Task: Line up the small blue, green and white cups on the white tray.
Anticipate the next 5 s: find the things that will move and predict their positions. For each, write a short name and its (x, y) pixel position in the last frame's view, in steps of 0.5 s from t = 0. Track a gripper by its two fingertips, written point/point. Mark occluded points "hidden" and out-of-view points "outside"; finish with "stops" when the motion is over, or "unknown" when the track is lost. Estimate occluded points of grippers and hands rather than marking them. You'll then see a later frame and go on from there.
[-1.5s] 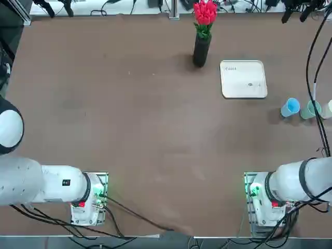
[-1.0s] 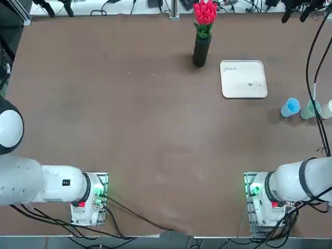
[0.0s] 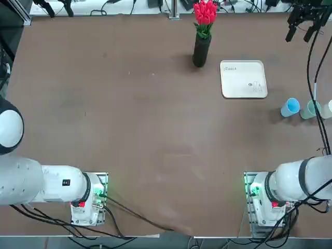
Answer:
small blue cup: (290, 107) (290, 107) (290, 107) (290, 107) (290, 107) (290, 107) (291, 108) (289, 102) (286, 94) (269, 84) (247, 74)
right gripper: (287, 41)/(306, 42) (286, 60)/(303, 61) (284, 79)/(300, 80) (279, 96)/(293, 98) (279, 101)/(293, 103) (280, 106)/(292, 107) (282, 110)/(286, 110) (281, 103)/(283, 104) (280, 93)/(282, 94) (262, 83)/(265, 83) (240, 73)/(242, 73)

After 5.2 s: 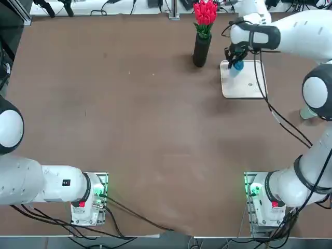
small blue cup: (237, 68) (234, 70) (232, 72) stops
right gripper: (229, 67)/(231, 67) (227, 69)/(231, 69) (226, 71)/(230, 71) (226, 70)/(232, 70) (231, 61)/(241, 62) (237, 51)/(251, 54) (255, 45)/(269, 52) (284, 43)/(296, 55) (301, 60)/(312, 74) (310, 77)/(319, 92) (309, 89)/(317, 104)

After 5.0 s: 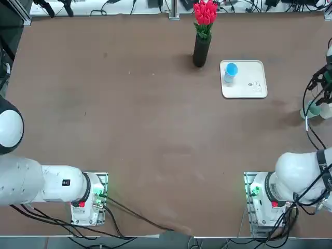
small green cup: (311, 109) (311, 109) (311, 110) (312, 111) (309, 103) (289, 77) (261, 65) (247, 66) (245, 70) (246, 73) (246, 74)
right gripper: (309, 89)/(317, 104) (309, 94)/(316, 107) (308, 99)/(314, 109) (307, 103)/(310, 106) (305, 94)/(307, 97) (285, 68)/(287, 70) (259, 56)/(260, 58) (245, 58)/(247, 60) (244, 62)/(245, 64) (244, 66)/(245, 68) (246, 62)/(248, 68)

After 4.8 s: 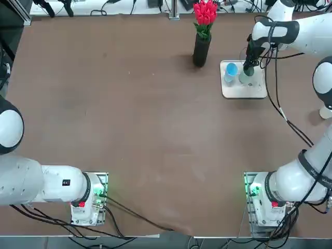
right gripper: (244, 67)/(245, 70) (248, 58)/(250, 65) (251, 49)/(255, 61) (268, 47)/(273, 61) (298, 58)/(308, 71) (318, 74)/(329, 86) (324, 86)/(331, 98) (323, 91)/(331, 101) (324, 92)/(331, 103) (324, 96)/(331, 106) (326, 101)/(331, 108)

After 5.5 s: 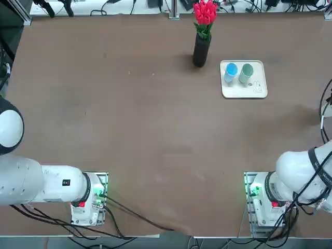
small white cup: (329, 108) (328, 102) (321, 84) (299, 71) (276, 66) (266, 68) (264, 71) (263, 73) stops
right gripper: (327, 101)/(330, 104) (325, 93)/(328, 95) (319, 74)/(322, 76) (296, 60)/(299, 62) (274, 56)/(276, 59) (264, 60)/(266, 62) (262, 63)/(264, 65) (261, 65)/(263, 67) (260, 67)/(262, 70) (259, 62)/(262, 70) (260, 51)/(264, 65)

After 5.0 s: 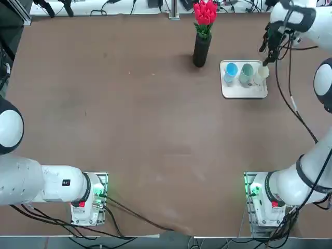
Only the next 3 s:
right gripper: (260, 51)/(264, 65) (268, 40)/(275, 53) (278, 29)/(293, 40) (290, 20)/(308, 25) (284, 10)/(303, 10) (276, 19)/(294, 16) (275, 24)/(293, 20)

